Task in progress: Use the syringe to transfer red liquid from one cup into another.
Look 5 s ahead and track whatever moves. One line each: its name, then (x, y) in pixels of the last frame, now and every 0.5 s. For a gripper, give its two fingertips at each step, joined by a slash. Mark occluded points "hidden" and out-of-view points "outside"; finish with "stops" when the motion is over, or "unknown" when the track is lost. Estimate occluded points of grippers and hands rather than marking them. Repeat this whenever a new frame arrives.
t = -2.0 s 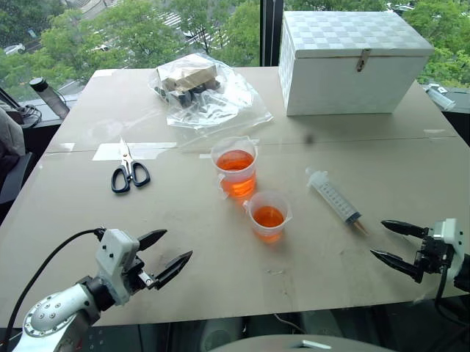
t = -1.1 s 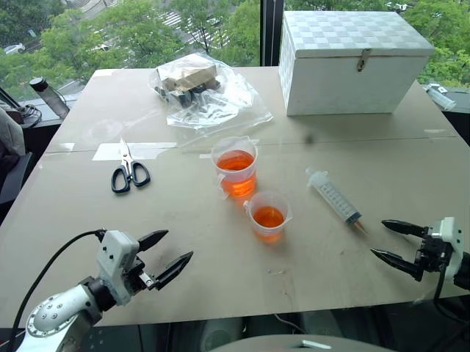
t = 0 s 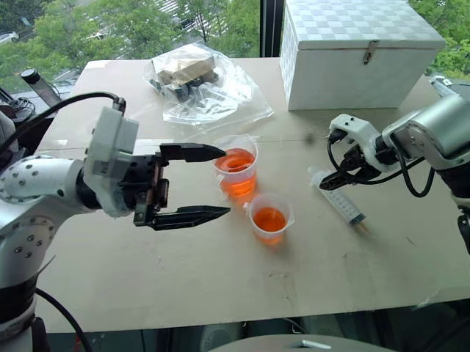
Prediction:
clear plastic syringe: (338, 198) (333, 195) (331, 195) (308, 166) (257, 88) (230, 80) (219, 109) (214, 121) stops
left gripper: (226, 153)/(231, 210) (236, 160)/(241, 216) (236, 159)/(242, 215) (207, 118)/(216, 163) (138, 14)/(161, 33) (138, 12)/(164, 24) (168, 29)/(190, 60) (188, 47)/(202, 77) (199, 71)/(201, 80) (206, 70)/(208, 78) (203, 67)/(206, 76)
right gripper: (328, 175)/(319, 187) (323, 180)/(305, 194) (326, 180)/(307, 189) (301, 145)/(284, 154) (243, 54)/(230, 62) (220, 45)/(204, 55) (213, 76)/(195, 93) (211, 89)/(191, 109) (211, 92)/(191, 111) (217, 92)/(198, 111) (215, 96)/(197, 114)

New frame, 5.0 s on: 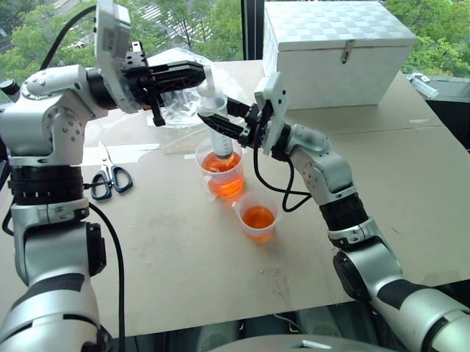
clear plastic syringe: (217, 121) (217, 120) (215, 111) (218, 96) (217, 87) (228, 92) (266, 95) (274, 147) (269, 157) (267, 163) (264, 168)
left gripper: (203, 67)/(206, 76) (202, 66)/(204, 74) (191, 59)/(195, 70) (177, 57)/(185, 71) (167, 71)/(176, 88) (176, 109)/(187, 122) (182, 110)/(191, 125) (228, 92)/(229, 112) (247, 101)/(247, 121) (256, 110)/(259, 127) (264, 119)/(268, 133)
right gripper: (215, 96)/(197, 114) (216, 99)/(198, 117) (214, 91)/(196, 107) (218, 74)/(198, 88) (217, 65)/(196, 78) (228, 72)/(209, 84) (267, 76)/(248, 92) (273, 127)/(257, 153) (269, 138)/(254, 165) (266, 143)/(251, 171) (263, 148)/(250, 176)

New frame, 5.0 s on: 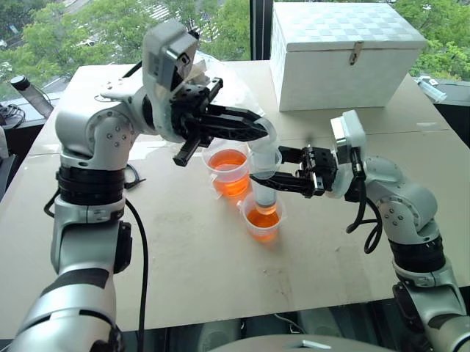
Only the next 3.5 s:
clear plastic syringe: (264, 168) (267, 171) (269, 164) (270, 153) (270, 147) (270, 143) (212, 109) (146, 171)
left gripper: (264, 119)/(268, 133) (267, 128)/(272, 140) (283, 124)/(275, 152) (277, 123)/(269, 161) (275, 147)/(272, 179) (279, 150)/(278, 170) (225, 122)/(234, 137) (155, 172)/(167, 180)
right gripper: (263, 148)/(250, 176) (265, 144)/(251, 172) (267, 136)/(253, 162) (271, 123)/(255, 149) (272, 117)/(254, 147) (272, 111)/(253, 154) (310, 136)/(303, 170) (339, 166)/(328, 194)

